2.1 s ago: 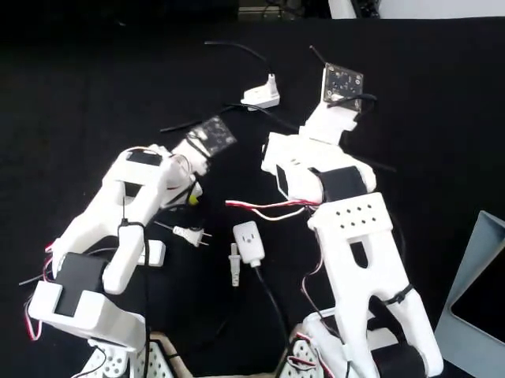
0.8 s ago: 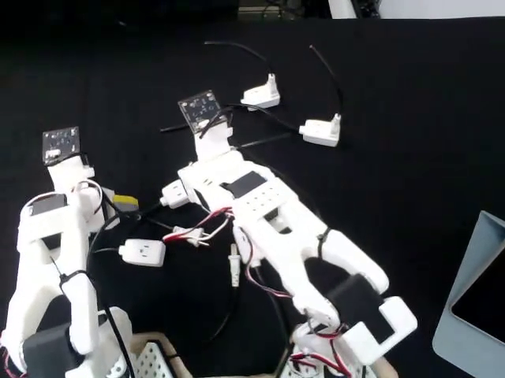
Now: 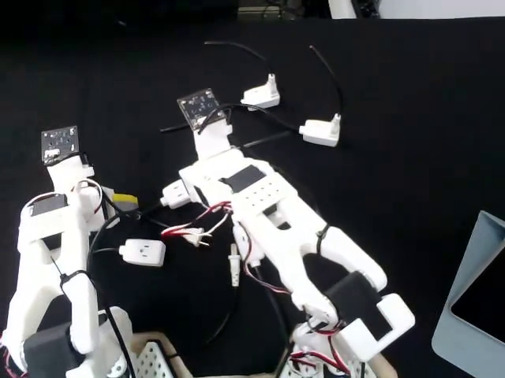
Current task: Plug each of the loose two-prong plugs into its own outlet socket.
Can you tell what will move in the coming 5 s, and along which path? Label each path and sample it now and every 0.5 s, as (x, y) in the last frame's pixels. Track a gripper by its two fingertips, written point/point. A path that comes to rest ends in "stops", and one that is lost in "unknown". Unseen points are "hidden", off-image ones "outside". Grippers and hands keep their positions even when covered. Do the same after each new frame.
white outlet socket: (181, 191) (184, 192) (199, 168) (229, 135) (248, 117) hidden hidden (256, 133) stops
right gripper: (196, 188)/(207, 183) (196, 189)/(208, 183) (210, 164)/(221, 159) (239, 133)/(252, 128) (251, 135)/(271, 127) (233, 178)/(261, 163) (204, 219)/(227, 202) (185, 246)/(205, 226) (180, 249)/(202, 229) (176, 253)/(198, 233) (175, 254)/(197, 236)

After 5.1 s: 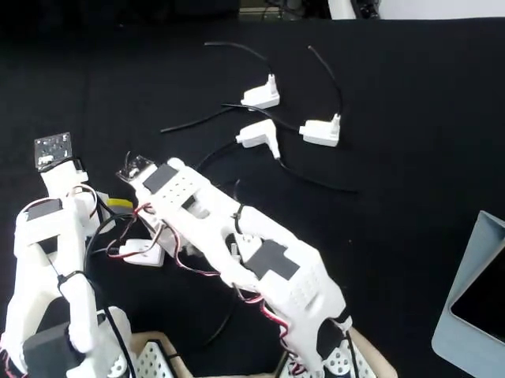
white two-prong plug: hidden hidden hidden hidden hidden hidden hidden (188, 183) (193, 186) hidden (205, 184)
left gripper: (133, 207)/(106, 231) (133, 207)/(106, 231) (133, 207)/(106, 231) (133, 207)/(106, 231) (133, 207)/(106, 231) (131, 203)/(104, 227) (132, 183)/(105, 209) (158, 154)/(132, 180) (181, 144)/(154, 173) (204, 172)/(170, 207) (165, 192)/(134, 228)
right gripper: (175, 254)/(196, 236) (177, 252)/(196, 238) (180, 249)/(193, 239) (180, 247)/(192, 238) (180, 245)/(191, 236) (180, 232)/(191, 223) (182, 202)/(193, 194) (186, 195)/(197, 188) (191, 196)/(202, 188) (195, 199)/(206, 191) (198, 193)/(211, 185)

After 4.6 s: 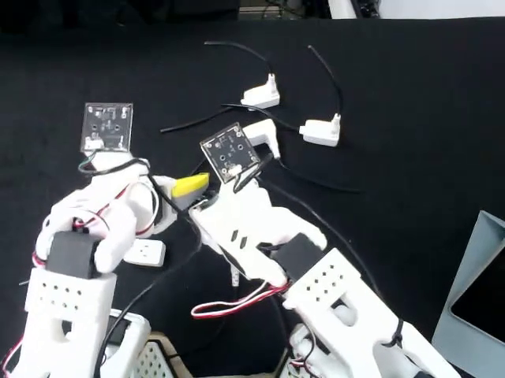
white two-prong plug: hidden (205, 184) (232, 168) (232, 168) (232, 168) (232, 168) (232, 168) (237, 181) (237, 181) (201, 191) hidden
white outlet socket: (144, 252) (144, 252) (144, 252) hidden (144, 244) (144, 233) (142, 217) (141, 211) (145, 207) stops
left gripper: (208, 180)/(174, 216) (155, 195)/(124, 232) (139, 280)/(101, 272) (149, 293)/(117, 289) (153, 281)/(132, 280) (151, 249)/(130, 244) (148, 212)/(114, 197) (151, 225)/(130, 224) (169, 225)/(138, 223) (130, 202)/(92, 206) (114, 229)/(77, 234)
right gripper: (196, 200)/(207, 192) (199, 191)/(211, 183) (225, 174)/(238, 168) (225, 174)/(238, 168) (225, 174)/(238, 168) (225, 174)/(238, 168) (225, 174)/(238, 168) (230, 187)/(243, 181) (230, 187)/(243, 181) (197, 198)/(209, 191) (164, 198)/(175, 191)

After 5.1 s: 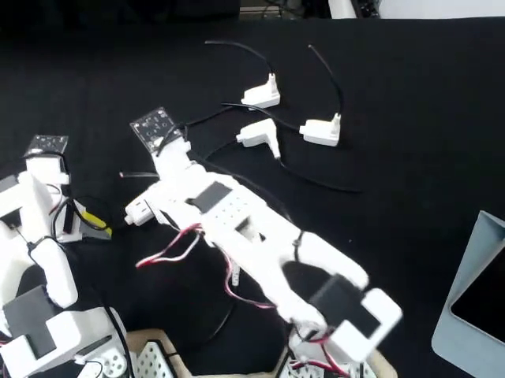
white outlet socket: (145, 207) (145, 207) (143, 208) (157, 186) (190, 147) (210, 134) (214, 132) stops
left gripper: (110, 235)/(74, 239) (110, 233)/(74, 239) (110, 232)/(74, 239) (110, 233)/(75, 240) (112, 235)/(76, 241) (113, 236)/(77, 242) (103, 219)/(82, 239) (100, 229)/(89, 246) (99, 244)/(95, 254) stops
right gripper: (158, 198)/(168, 191) (153, 201)/(163, 193) (150, 204)/(161, 196) (164, 183)/(176, 175) (201, 153)/(217, 145) (233, 156)/(258, 148) (255, 210)/(281, 200) (243, 248)/(268, 235) (227, 275)/(251, 260) (224, 286)/(245, 271) (220, 277)/(237, 264)

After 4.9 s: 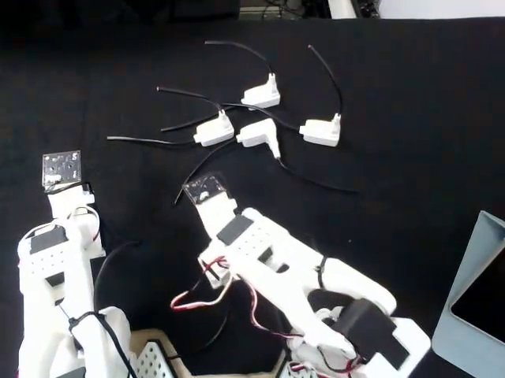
white two-prong plug: hidden (223, 259) hidden hidden (222, 259) hidden hidden (280, 189) (282, 191) (282, 191) (279, 198)
right gripper: (220, 285)/(236, 272) (220, 243)/(242, 230) (219, 266)/(229, 247) (217, 275)/(221, 255) (213, 261)/(223, 251) (221, 211)/(230, 202) (256, 184)/(269, 184) (274, 187)/(288, 191) (289, 208)/(302, 194) (293, 212)/(294, 188) (289, 215)/(290, 192)

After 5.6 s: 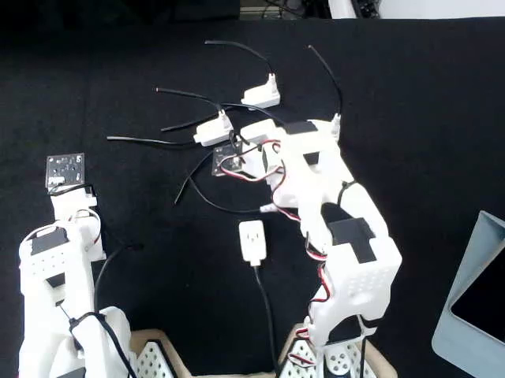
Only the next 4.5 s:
white two-prong plug: (275, 207) (271, 217) (269, 222) (267, 226) (267, 227) (268, 229) (262, 215) (251, 190) (216, 179) (204, 196)
left gripper: (101, 249)/(97, 259) (101, 249)/(97, 259) (101, 249)/(97, 259) (101, 249)/(97, 259) (101, 249)/(97, 259) (101, 249)/(97, 259) (102, 244)/(98, 254) (103, 235)/(99, 245) (114, 215)/(110, 224) (133, 202)/(129, 212)
right gripper: (284, 219)/(285, 197) (279, 223)/(279, 206) (274, 228)/(273, 214) (271, 232)/(268, 220) (271, 233)/(268, 221) (276, 235)/(273, 223) (270, 225)/(272, 213) (256, 204)/(264, 194) (215, 191)/(226, 183) (201, 207)/(214, 200)

